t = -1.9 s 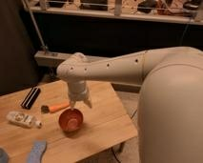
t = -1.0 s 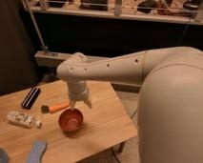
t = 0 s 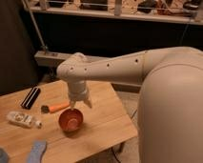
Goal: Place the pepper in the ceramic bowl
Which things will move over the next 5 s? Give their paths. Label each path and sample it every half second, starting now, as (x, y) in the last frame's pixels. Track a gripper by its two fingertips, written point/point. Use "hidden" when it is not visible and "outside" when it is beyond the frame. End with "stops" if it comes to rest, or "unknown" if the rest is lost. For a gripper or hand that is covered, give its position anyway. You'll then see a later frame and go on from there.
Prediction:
robot's right gripper: (70, 108)/(90, 105) (70, 108)/(90, 105) (69, 104)/(88, 100) (68, 99)/(84, 90) (54, 98)/(64, 84) (46, 104)/(52, 89) (51, 108)/(55, 93) (51, 112)/(53, 98) (49, 112)/(51, 97) (49, 113)/(52, 98) (48, 114)/(51, 99)

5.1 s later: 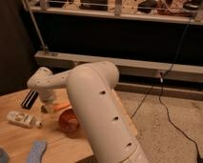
orange toy carrot with green top: (55, 108) (55, 108) (55, 108) (55, 108) (56, 107) (57, 107) (57, 100) (58, 102) (59, 109) (63, 112) (65, 112)
robot's right gripper: (48, 114)/(51, 99) (48, 114)/(52, 98) (49, 113)/(53, 97) (49, 114)/(53, 99) (51, 111)/(53, 103) (53, 105)/(53, 104) (53, 95)/(53, 94) (55, 101)/(56, 100) (53, 110)/(56, 105) (57, 119)/(65, 102) (58, 119)/(66, 103)

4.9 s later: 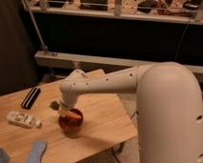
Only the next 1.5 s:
orange toy carrot with green top: (65, 111) (65, 113) (65, 114) (65, 115)
robot's right gripper: (58, 119)/(66, 103) (60, 118)/(68, 103) (65, 100)/(77, 86) (80, 87)/(95, 77)

